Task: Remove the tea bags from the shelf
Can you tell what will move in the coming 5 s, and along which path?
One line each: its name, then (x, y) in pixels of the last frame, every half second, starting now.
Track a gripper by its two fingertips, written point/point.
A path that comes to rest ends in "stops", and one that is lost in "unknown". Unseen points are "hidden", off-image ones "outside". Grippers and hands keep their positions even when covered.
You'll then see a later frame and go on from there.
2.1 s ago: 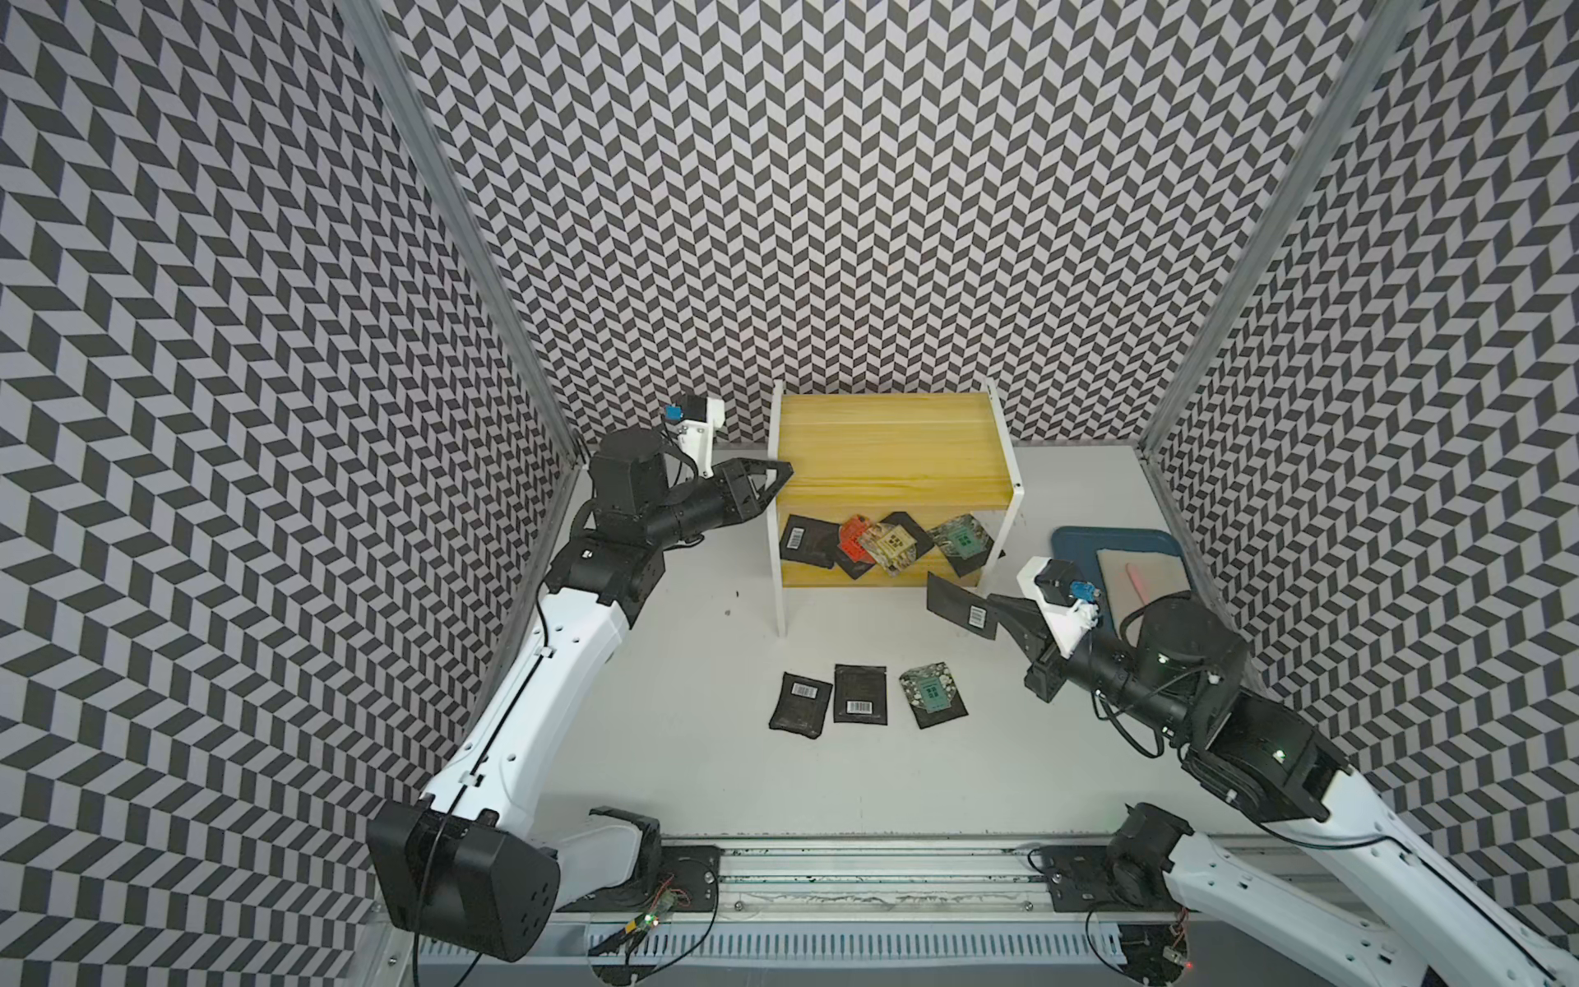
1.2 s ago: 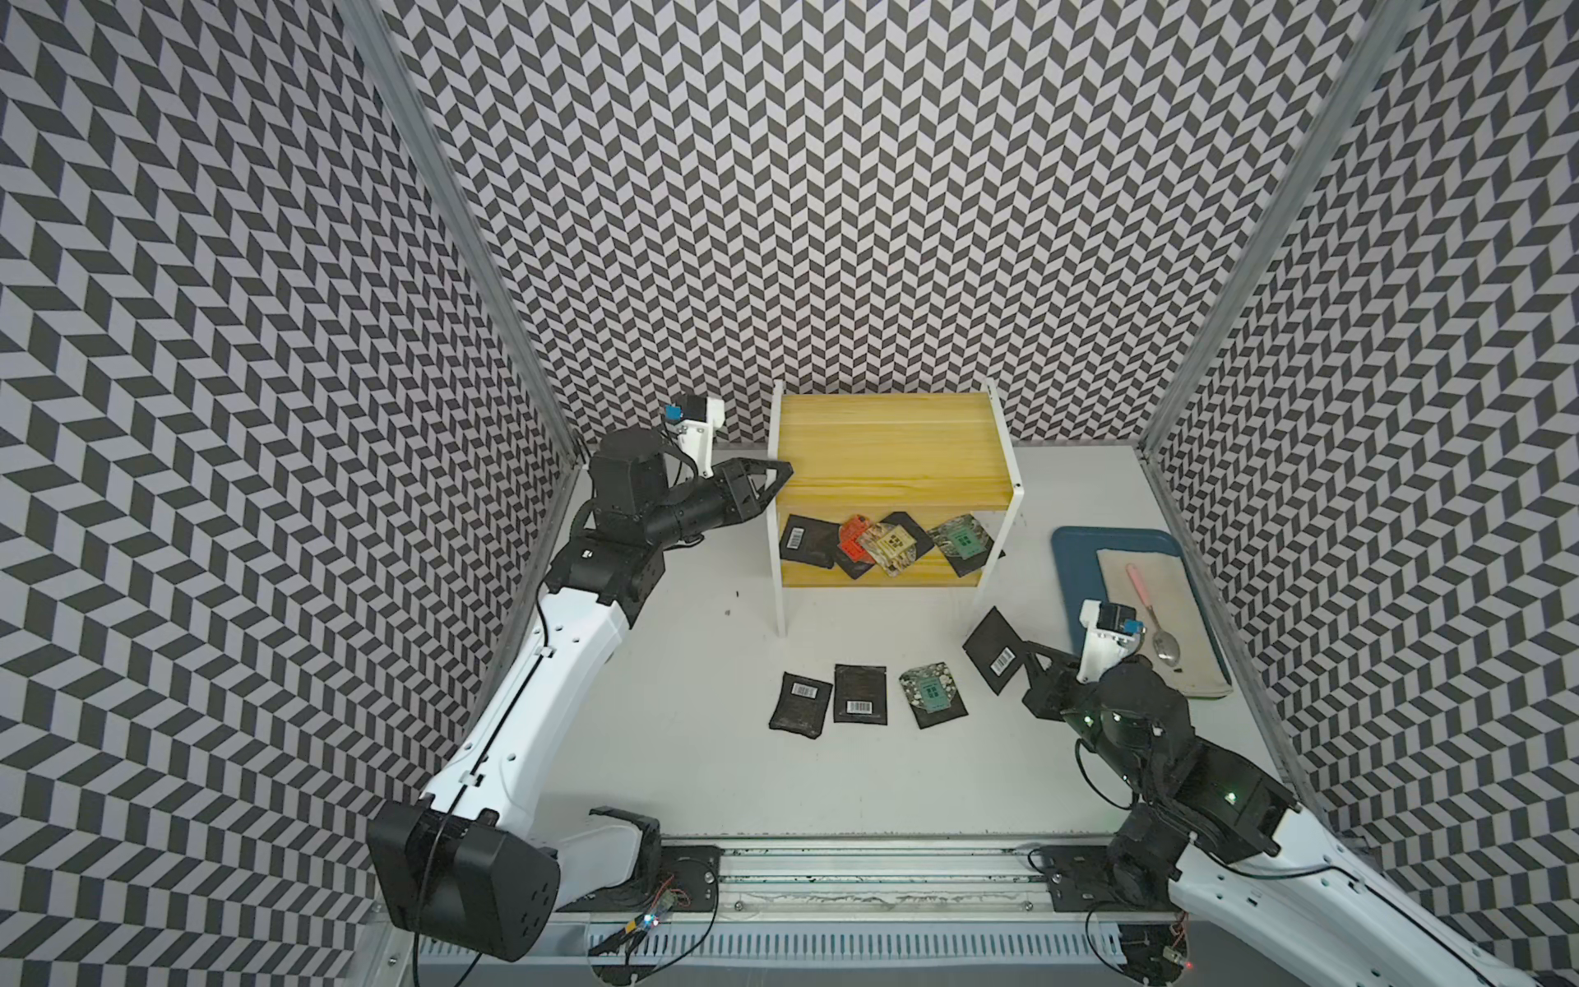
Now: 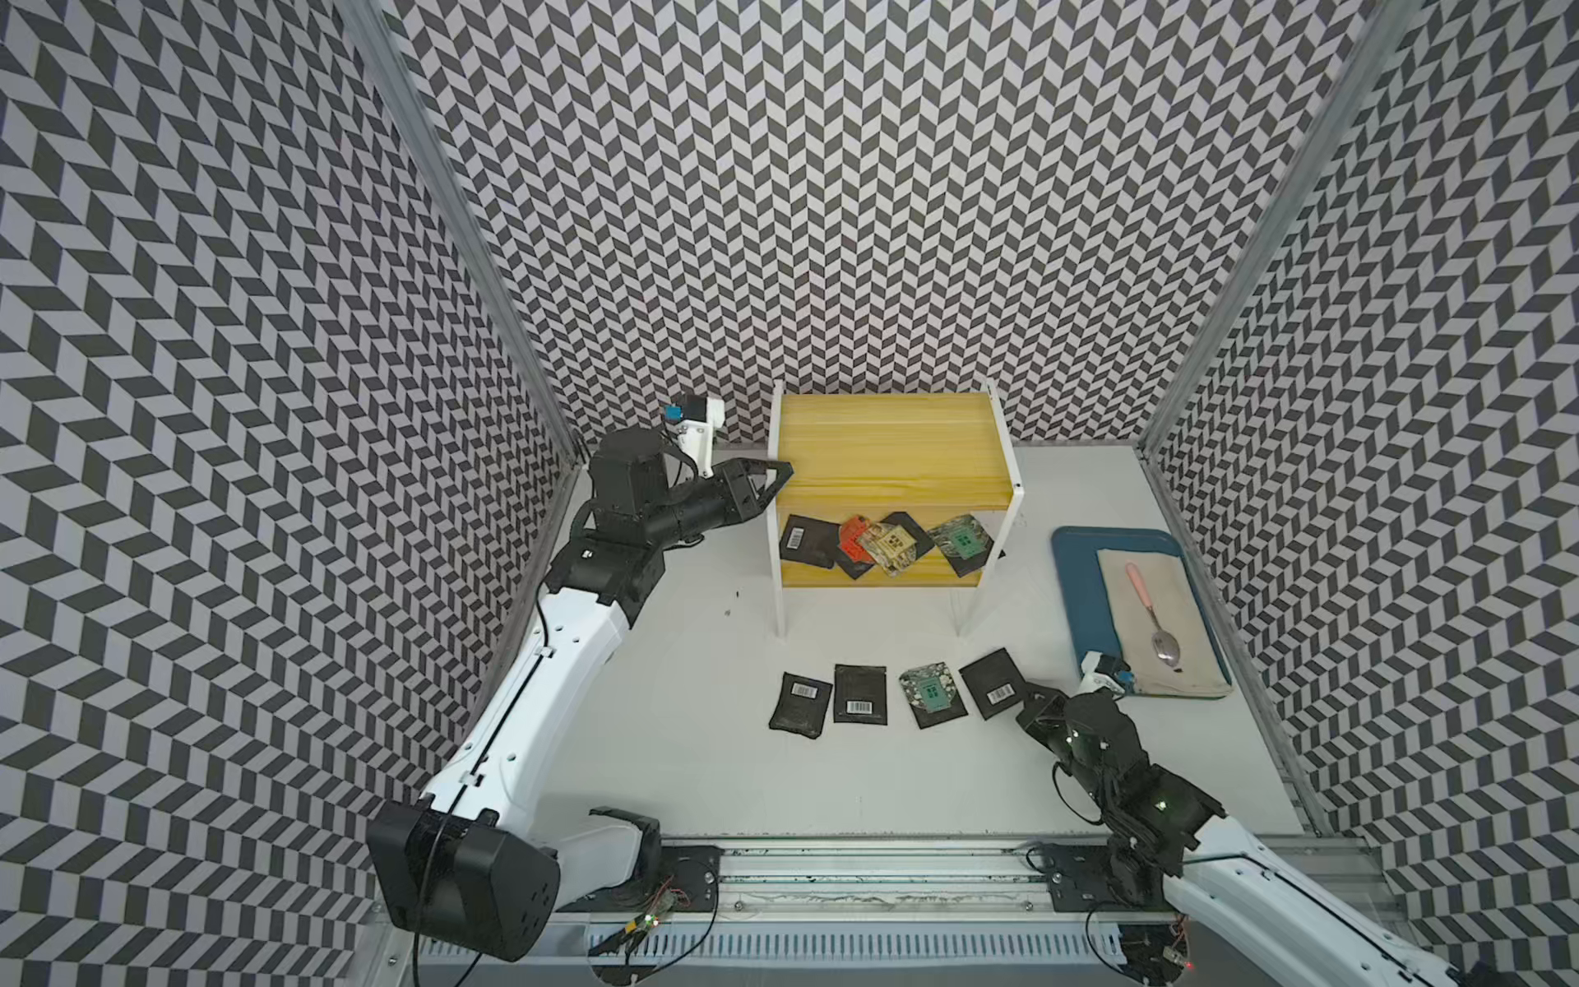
robot's right gripper: (1027, 688)/(1028, 688) (1014, 692)/(1014, 692) (1019, 683)/(1021, 686) (1011, 693)/(1022, 703) (1012, 632)/(1035, 643) (1057, 555)/(1088, 572) (1029, 538)/(1048, 557) (1004, 540)/(1017, 557) (997, 545)/(1005, 559) (990, 547)/(994, 556) (992, 549)/(993, 550)

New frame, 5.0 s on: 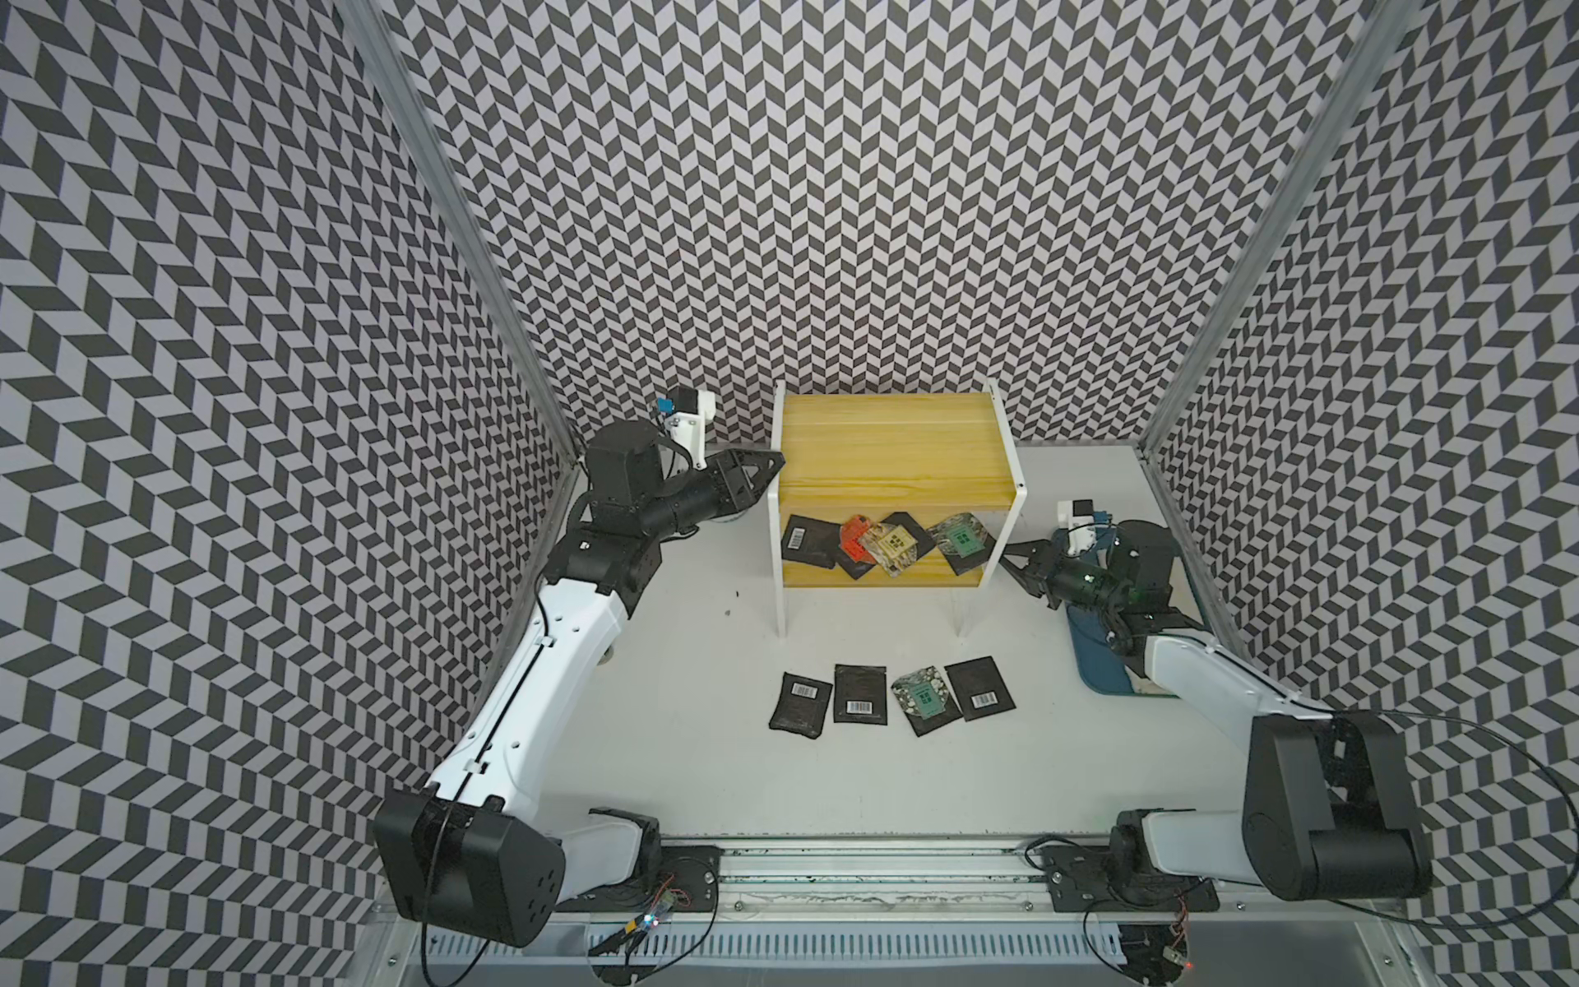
green floral tea bag: (962, 543) (992, 540) (1032, 552) (1033, 581) (1034, 612) (1035, 644) (1032, 660) (1034, 669) stops
robot's right gripper: (992, 549)/(993, 551) (1025, 537)/(1025, 537) (1055, 566)/(1056, 566) (1060, 575)/(1060, 576) (1058, 615)/(1058, 615) (1055, 656)/(1056, 657) (1058, 667)/(1059, 668) (1062, 682)/(1062, 683) (1062, 683)/(1068, 690) (1060, 686)/(1072, 701) (1061, 650)/(1075, 666)

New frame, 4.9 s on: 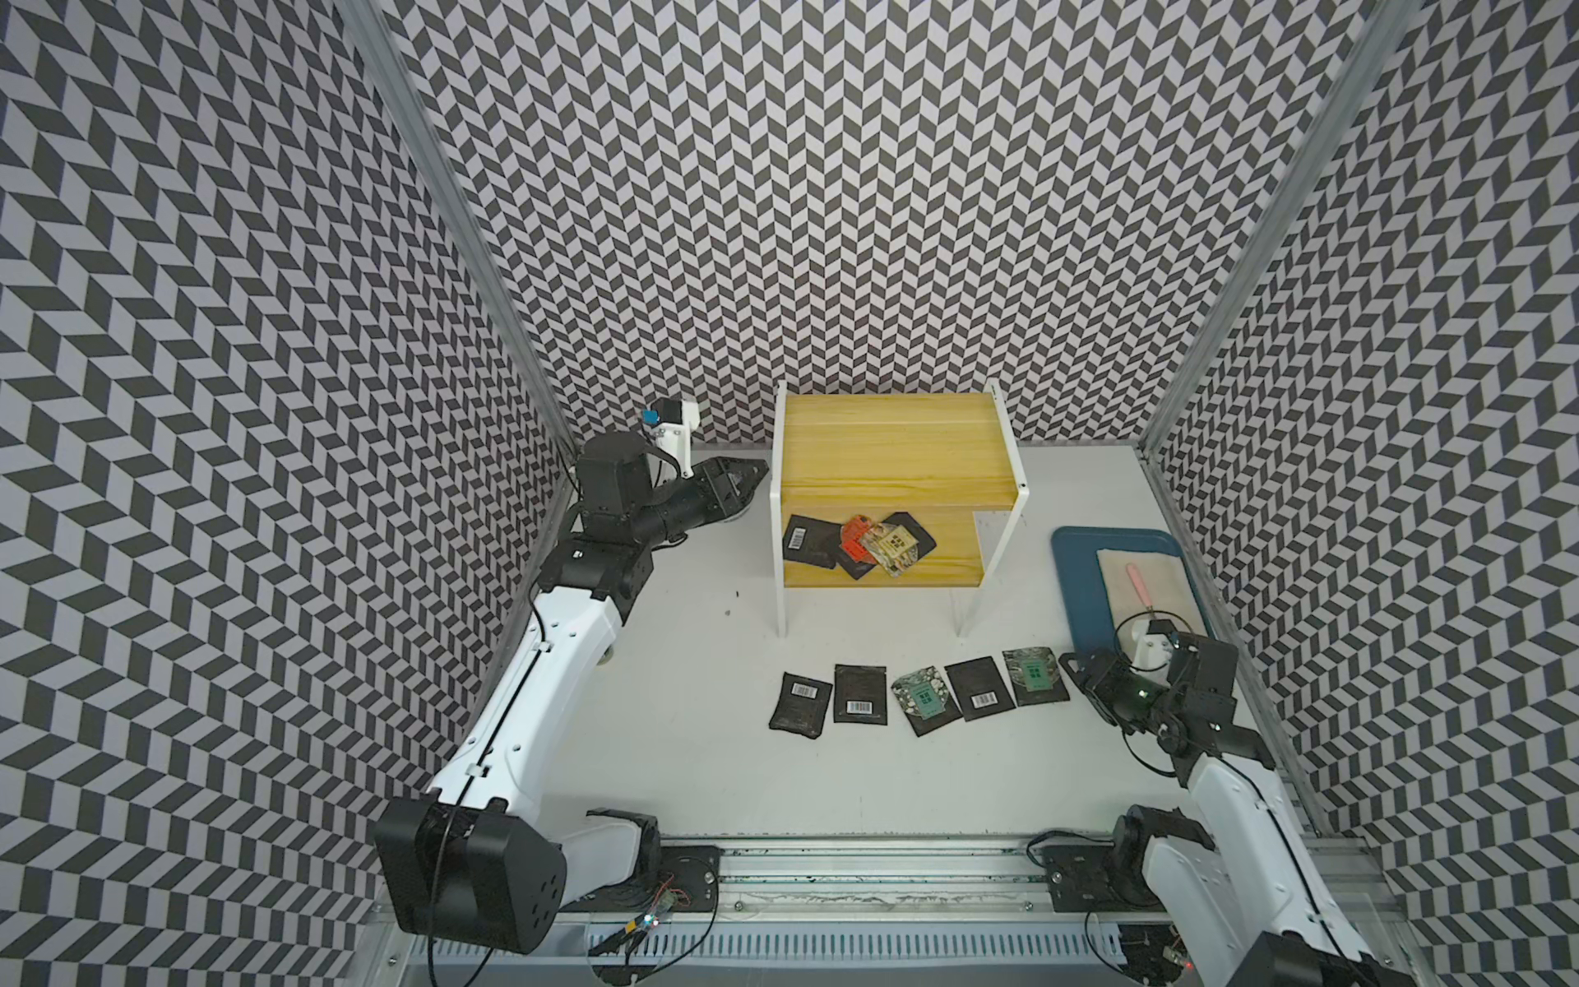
robot's left gripper: (753, 470)/(765, 465) (743, 488)/(756, 482) (739, 525)/(752, 518) stops
robot's right gripper: (1061, 658)/(1075, 675) (1061, 597)/(1073, 609) (1046, 561)/(1055, 569) (1001, 583)/(1015, 577) (911, 634)/(936, 610) (898, 627)/(930, 589) (889, 621)/(917, 583) (878, 590)/(904, 555) (871, 593)/(894, 557) (876, 586)/(886, 569) (890, 572)/(891, 569)

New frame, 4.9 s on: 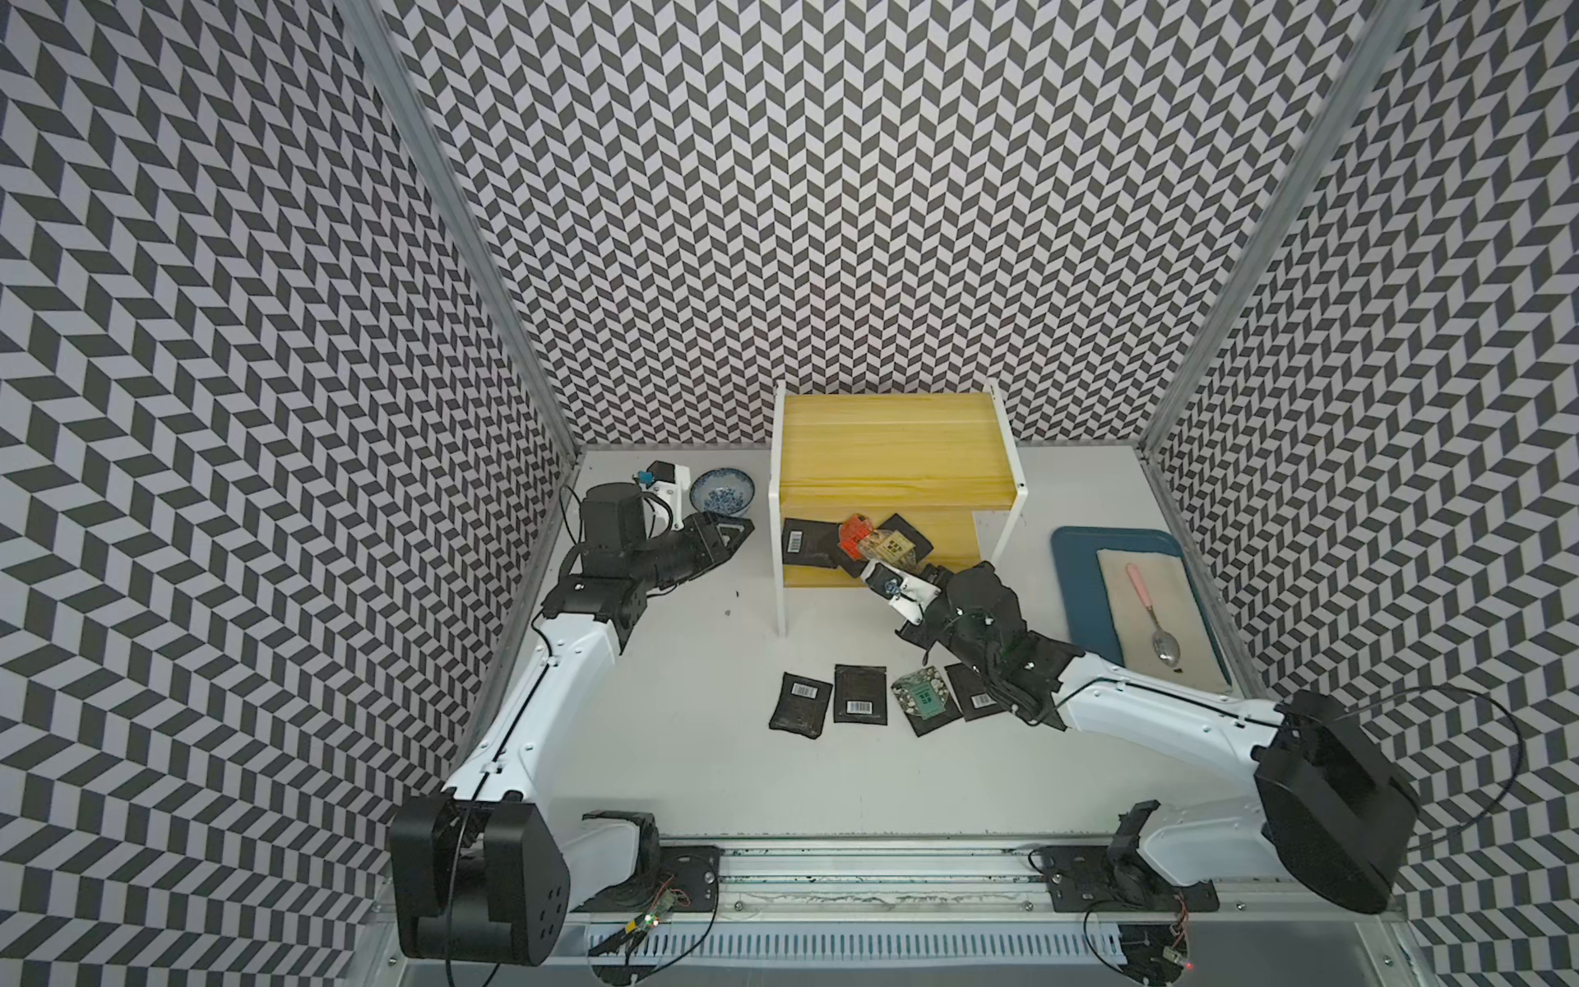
yellow and black tea bag: (896, 543) (903, 545) (910, 563) (909, 578) (892, 617) (878, 652) (872, 662) (875, 659) (869, 631) (817, 649) (758, 674)
robot's left gripper: (740, 532)/(752, 525) (740, 531)/(751, 524) (739, 532)/(751, 525) (733, 530)/(746, 523) (744, 580)/(755, 579) (790, 618)/(798, 633) (818, 631)/(826, 652) (851, 650)/(854, 660) (853, 641)/(853, 641) (773, 626)/(773, 626) (741, 671)/(741, 671)
robot's right gripper: (887, 575)/(890, 570) (905, 558)/(906, 557) (930, 551)/(931, 550) (928, 571)/(929, 570) (917, 603)/(918, 602) (904, 634)/(905, 633) (900, 639)/(900, 638) (901, 634)/(902, 633) (904, 627)/(913, 608) (927, 590)/(944, 572) (935, 588)/(951, 572)

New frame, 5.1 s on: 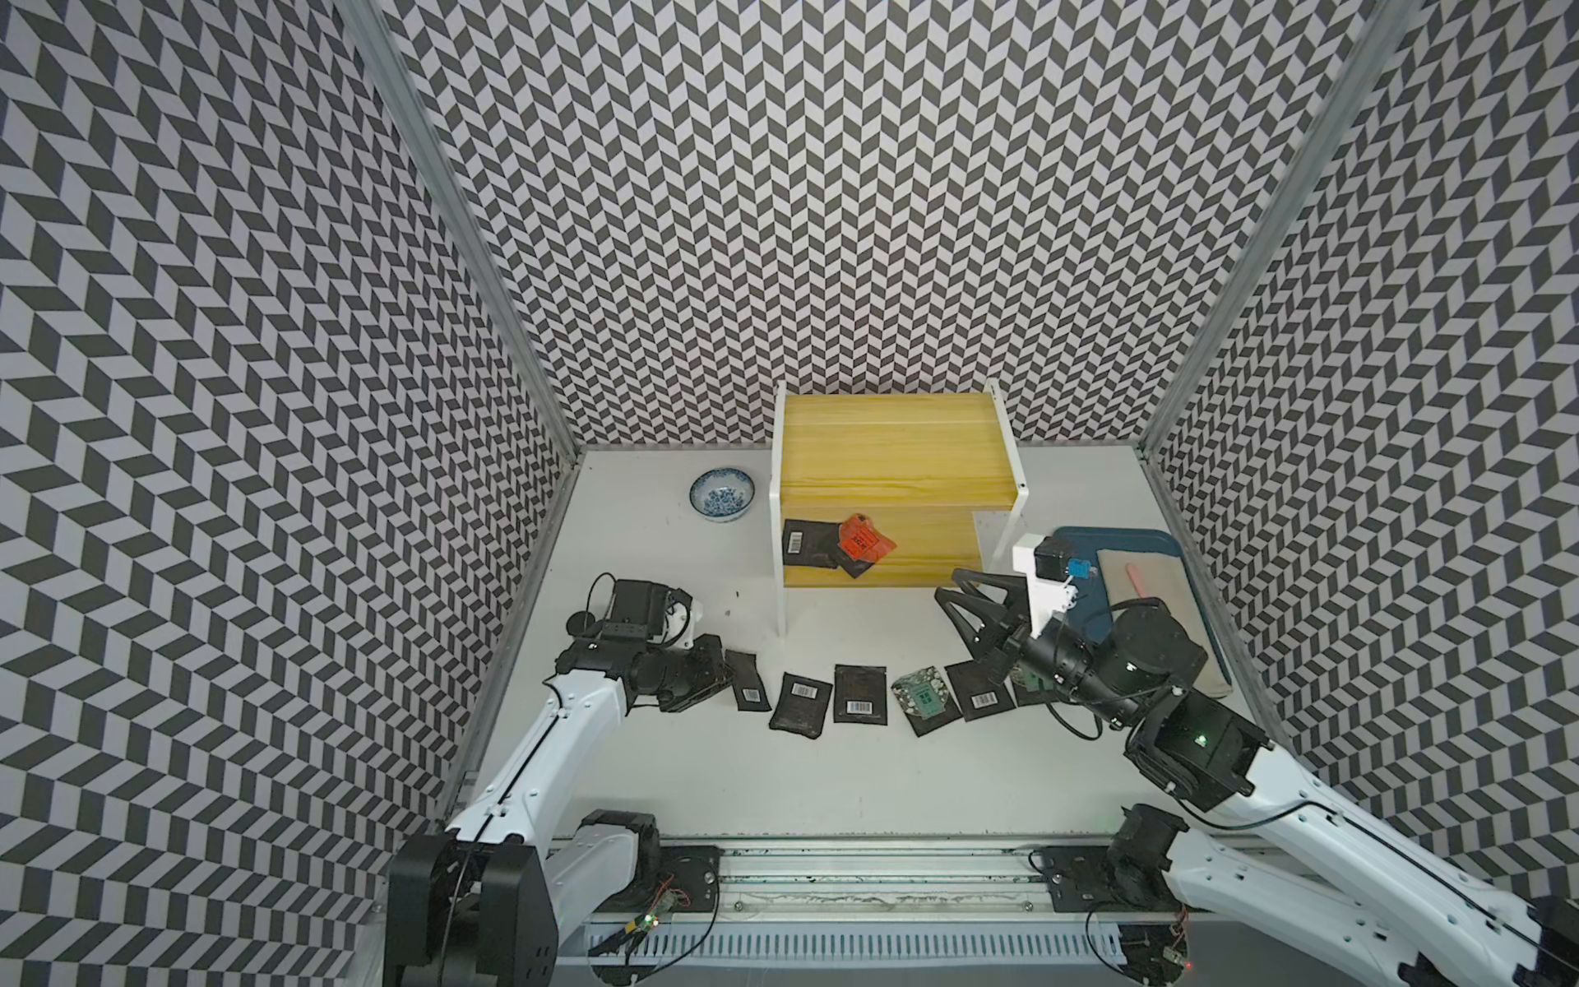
robot's left gripper: (738, 677)/(738, 677) (728, 684)/(728, 684) (710, 697)/(724, 687) (699, 642)/(720, 630) (743, 600)/(767, 593) stops
robot's right gripper: (937, 591)/(953, 575) (944, 591)/(959, 576) (961, 592)/(976, 576) (934, 606)/(958, 582) (892, 636)/(925, 589) (867, 629)/(895, 580) (851, 611)/(875, 565) (834, 594)/(856, 552) (836, 593)/(854, 557) (845, 589)/(856, 567) (860, 582)/(863, 578)

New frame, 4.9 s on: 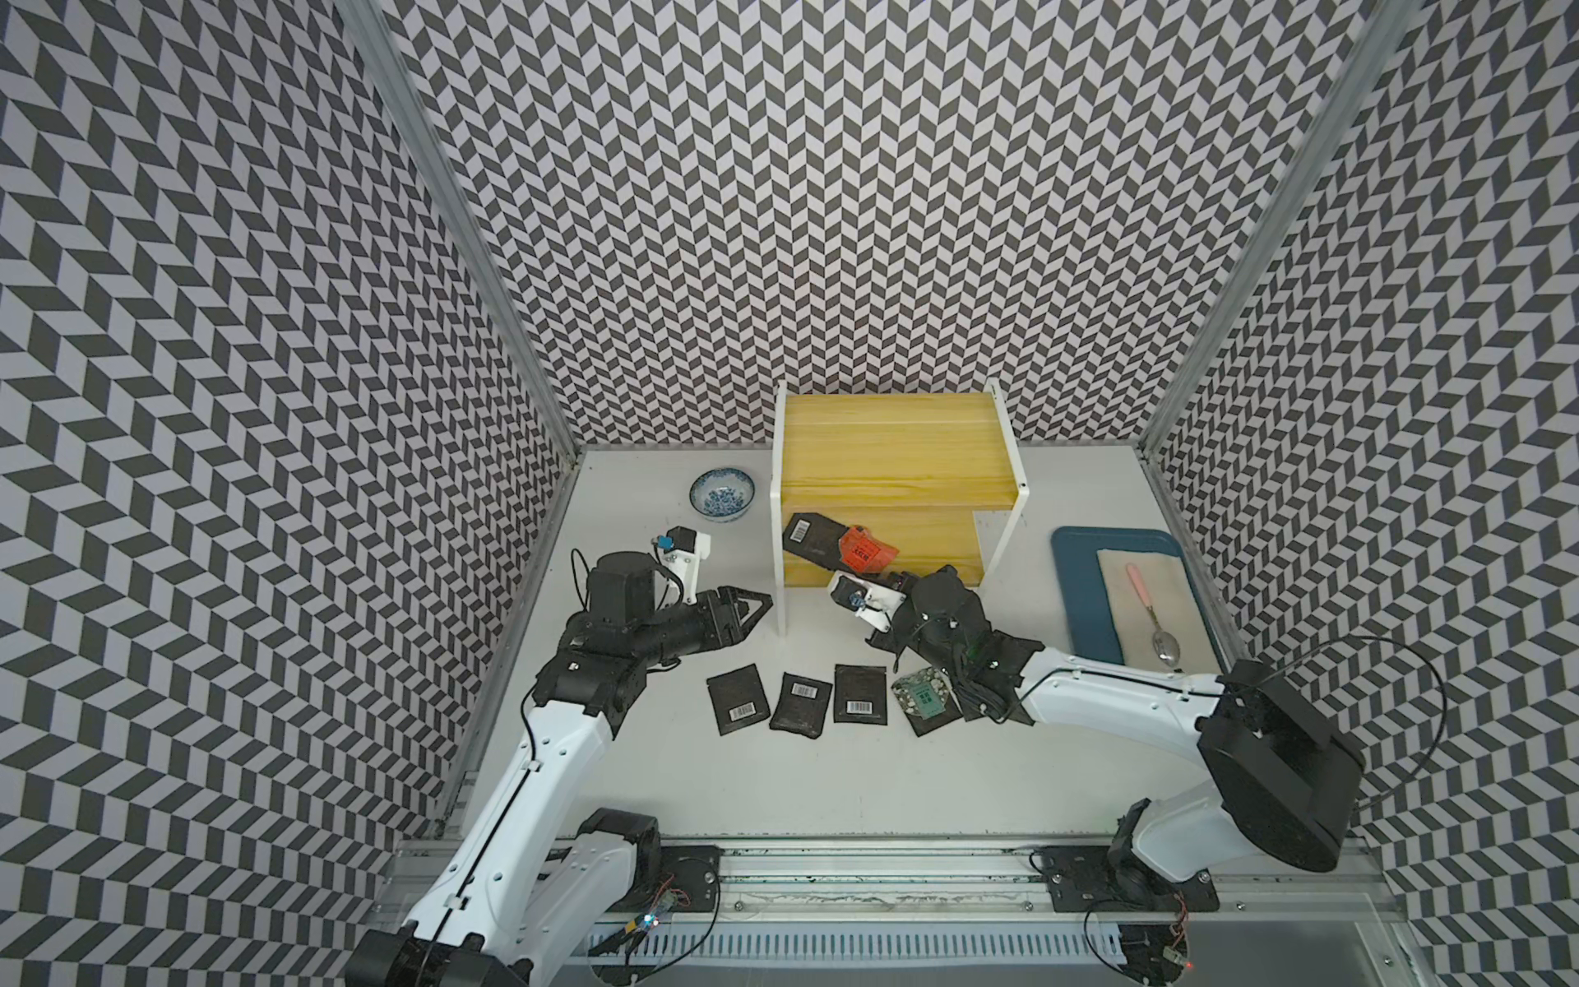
red and black tea bag: (864, 555) (878, 553) (893, 565) (868, 626) (845, 662) (842, 671) (846, 639) (838, 634) (784, 631) (724, 618) (735, 612)
robot's left gripper: (748, 606)/(770, 600) (748, 604)/(770, 599) (756, 596)/(776, 594) (779, 613)/(794, 622) (800, 618)/(811, 643) (810, 627)/(818, 652) (811, 628)/(820, 654) (820, 640)/(820, 640) (780, 623)/(780, 623) (713, 630)/(713, 630) (731, 616)/(731, 616)
robot's right gripper: (856, 582)/(859, 576) (876, 567)/(877, 566) (902, 579)/(903, 578) (889, 633)/(890, 632) (875, 658)/(875, 657) (868, 650)/(868, 649) (875, 634)/(875, 632) (869, 633)/(870, 622) (902, 585)/(910, 564) (912, 578)/(921, 558) (920, 589)/(929, 571)

